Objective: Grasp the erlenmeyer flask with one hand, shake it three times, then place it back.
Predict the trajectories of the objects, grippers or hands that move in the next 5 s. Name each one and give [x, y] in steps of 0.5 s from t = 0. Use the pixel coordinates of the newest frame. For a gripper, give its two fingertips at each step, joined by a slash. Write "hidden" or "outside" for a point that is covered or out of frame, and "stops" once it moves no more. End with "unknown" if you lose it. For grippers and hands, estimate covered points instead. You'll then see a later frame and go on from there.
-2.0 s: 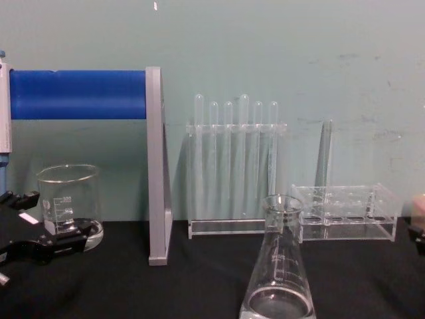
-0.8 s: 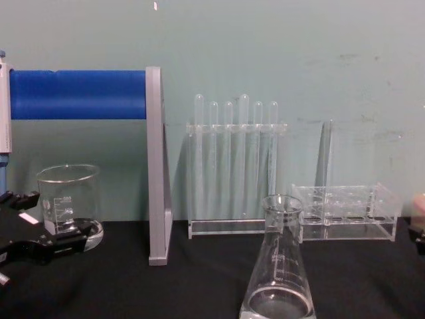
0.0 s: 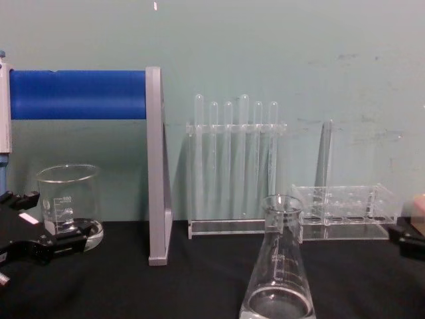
glass erlenmeyer flask: [279, 272] [279, 272] [279, 272] [279, 272] [279, 272] [279, 272] [279, 270] [282, 255] [284, 240] [292, 188] [297, 172]
robot's right gripper: [396, 228]/outside [352, 237]/[398, 211] [318, 246]/[361, 220] [280, 252]/[321, 223] [259, 236]/[300, 210] [252, 229]/[293, 204] [254, 227]/[290, 206] [263, 221]/[282, 210] [269, 196]/[289, 186] [282, 122]/[303, 116] [288, 108]/[310, 102]

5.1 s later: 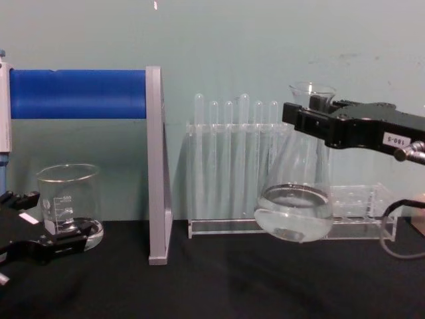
glass erlenmeyer flask: [298, 171] [297, 172] [295, 174] [294, 176] [293, 178] [292, 180] stops
robot's right gripper: [289, 108]/[311, 103] [287, 109]/[309, 103] [285, 110]/[307, 104] [283, 112]/[305, 106] [281, 115]/[303, 109] stops

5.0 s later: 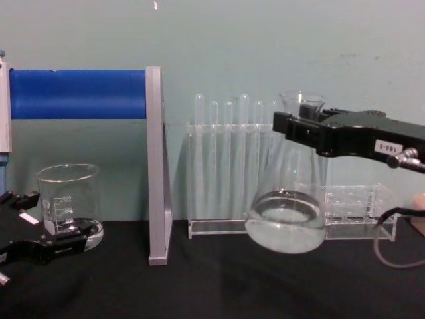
glass erlenmeyer flask: [290, 181] [228, 219] [180, 253] [209, 227] [269, 189] [318, 169] [306, 174] [254, 196] [202, 219] [279, 173] [348, 153]
robot's right gripper: [279, 117]/[300, 111] [216, 141]/[239, 133] [143, 174]/[169, 159] [174, 154]/[198, 142] [276, 113]/[297, 106] [331, 103]/[353, 97] [286, 108]/[308, 102] [198, 133]/[221, 123] [179, 141]/[203, 131] [262, 111]/[284, 104] [335, 97]/[357, 91]

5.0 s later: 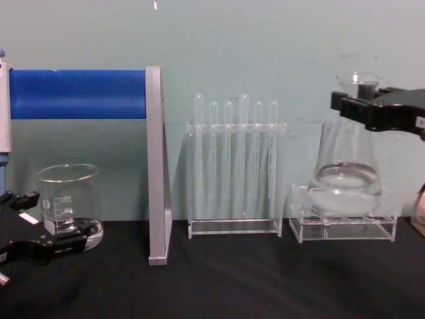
glass erlenmeyer flask: [348, 153] [330, 150] [246, 181] [199, 217] [216, 209] [272, 177] [320, 164] [320, 163] [288, 171] [268, 200] [262, 240]
robot's right gripper: [335, 97]/[357, 91] [323, 92]/[345, 86] [228, 108]/[251, 101] [170, 140]/[195, 129] [197, 131]/[220, 122] [257, 111]/[278, 104] [309, 106]/[330, 100] [317, 104]/[339, 98] [272, 108]/[293, 102] [252, 137]/[273, 129] [244, 180]/[264, 171]

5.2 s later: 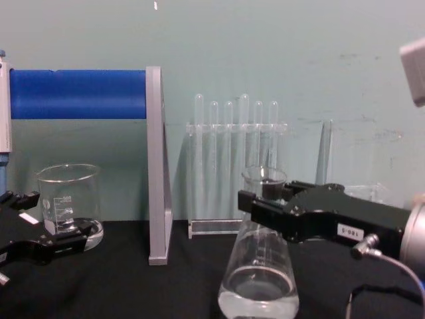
glass erlenmeyer flask: [260, 255] [257, 273] [255, 287] stops
robot's right gripper: [243, 194]/[263, 184] [239, 217]/[259, 207] [236, 231]/[256, 220] [236, 232]/[256, 221] [227, 238]/[265, 217] [233, 240]/[275, 214] [307, 268]/[341, 233] [368, 206]/[418, 182] [362, 214]/[413, 186] stops

